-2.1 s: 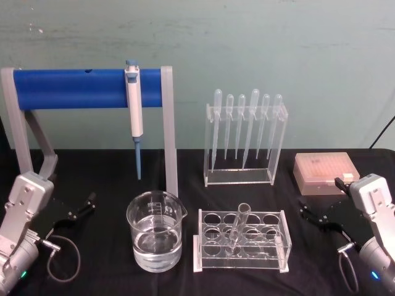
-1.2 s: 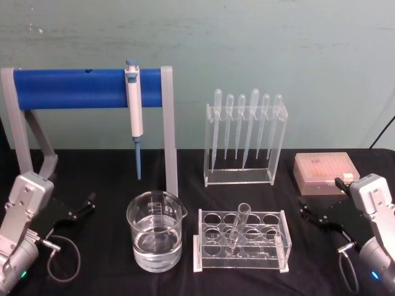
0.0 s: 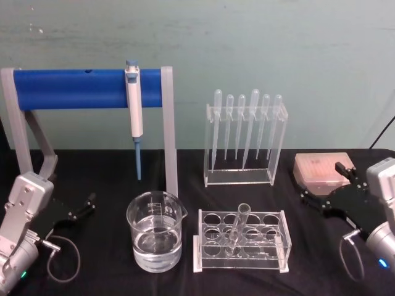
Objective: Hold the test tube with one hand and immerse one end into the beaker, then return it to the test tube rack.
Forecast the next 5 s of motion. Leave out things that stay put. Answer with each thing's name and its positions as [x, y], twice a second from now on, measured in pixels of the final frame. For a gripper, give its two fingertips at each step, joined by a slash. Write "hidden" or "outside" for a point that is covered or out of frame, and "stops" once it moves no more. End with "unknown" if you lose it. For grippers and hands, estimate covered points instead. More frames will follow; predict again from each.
glass test tube: [238, 229] [238, 229] [238, 229] [238, 229] [238, 229] [238, 229] [238, 229] [239, 229] [240, 227] [243, 217] [240, 195]
robot's right gripper: [302, 186]/[337, 167] [299, 202]/[325, 171] [279, 247]/[291, 203] [251, 245]/[262, 202] [235, 236]/[247, 196] [230, 236]/[242, 197] [232, 229]/[240, 203] [236, 220]/[239, 211] [236, 220]/[239, 210] [237, 208]/[240, 198] [240, 183]/[243, 173]

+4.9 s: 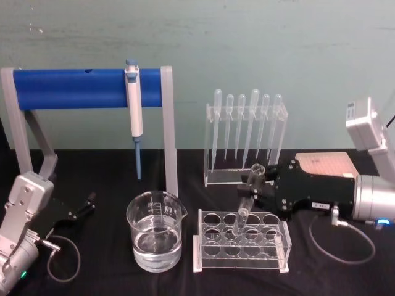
glass test tube: [248, 200] [212, 173] [172, 162] [164, 186] [161, 203] [164, 211] stops
robot's right gripper: [241, 190]/[244, 180] [214, 159]/[217, 149] [163, 150]/[166, 140] [152, 177]/[155, 167] [152, 193]/[155, 184] [154, 203]/[157, 194] stops

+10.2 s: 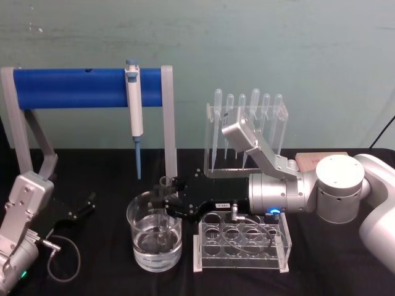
glass test tube: [164, 211] [164, 211] [164, 211] [164, 211] [164, 211] [165, 197] [177, 176] [201, 171] [225, 186] [249, 200] [245, 202]
robot's right gripper: [155, 202]/[157, 193] [155, 202]/[157, 193] [155, 202]/[157, 193] [155, 202]/[157, 193] [155, 202]/[157, 193] [154, 188]/[156, 179] [165, 158]/[167, 149] [199, 155]/[201, 144] [238, 176]/[241, 166] [242, 189]/[245, 179] [238, 187]/[241, 177]

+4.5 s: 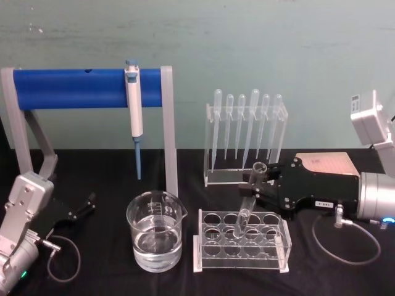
glass test tube: [249, 200] [245, 202] [241, 206] [240, 218] [238, 226] [237, 228] stops
robot's right gripper: [242, 189]/[245, 179] [238, 187]/[241, 177] [235, 194]/[238, 185] [233, 209]/[236, 200] [230, 217]/[233, 208] [230, 218]/[233, 207] [226, 226]/[234, 198] [224, 224]/[236, 183] [243, 182]/[265, 146] [274, 171]/[309, 153] [273, 178]/[308, 163]

